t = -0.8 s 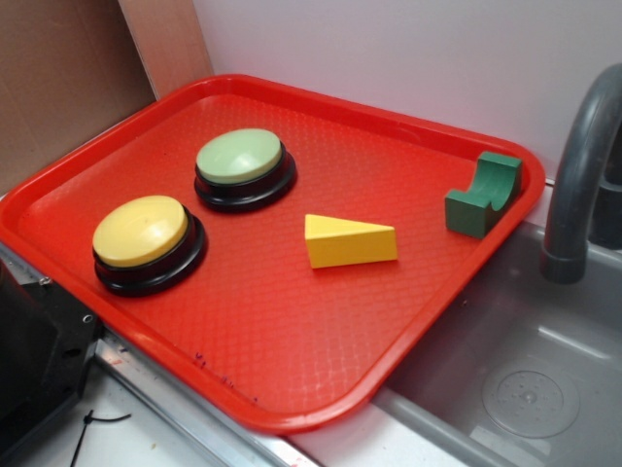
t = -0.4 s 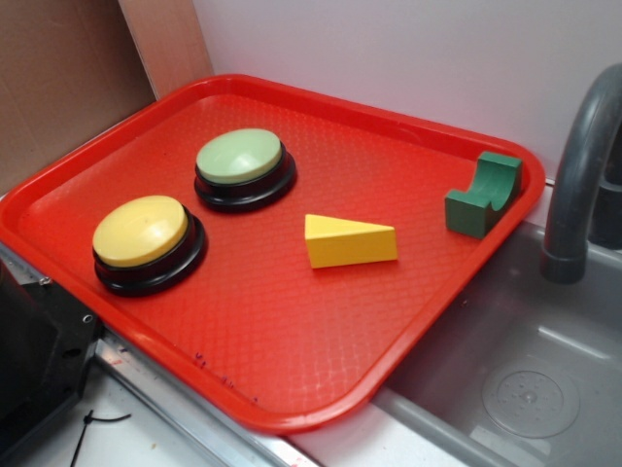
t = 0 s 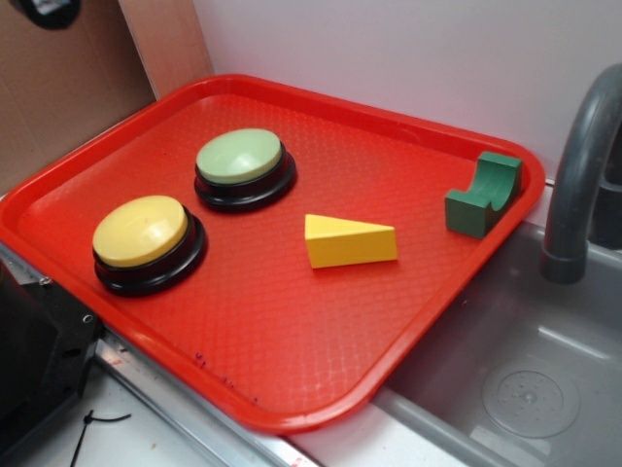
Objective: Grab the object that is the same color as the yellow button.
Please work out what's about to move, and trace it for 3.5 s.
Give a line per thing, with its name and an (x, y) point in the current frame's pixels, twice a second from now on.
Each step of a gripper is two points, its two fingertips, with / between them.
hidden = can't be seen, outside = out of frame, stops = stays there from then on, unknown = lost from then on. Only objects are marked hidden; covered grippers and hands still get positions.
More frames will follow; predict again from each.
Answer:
yellow wedge block: (348, 241) (348, 241) (348, 241) (348, 241) (348, 241) (340, 212) (267, 118) (209, 43)
robot's right gripper: outside/(82, 21) (200, 50)/(211, 92) (302, 128)/(308, 175) (337, 200)/(345, 253) (343, 233)/(349, 279) (351, 236)/(356, 269) (288, 159)/(306, 180) (188, 60)/(219, 69)

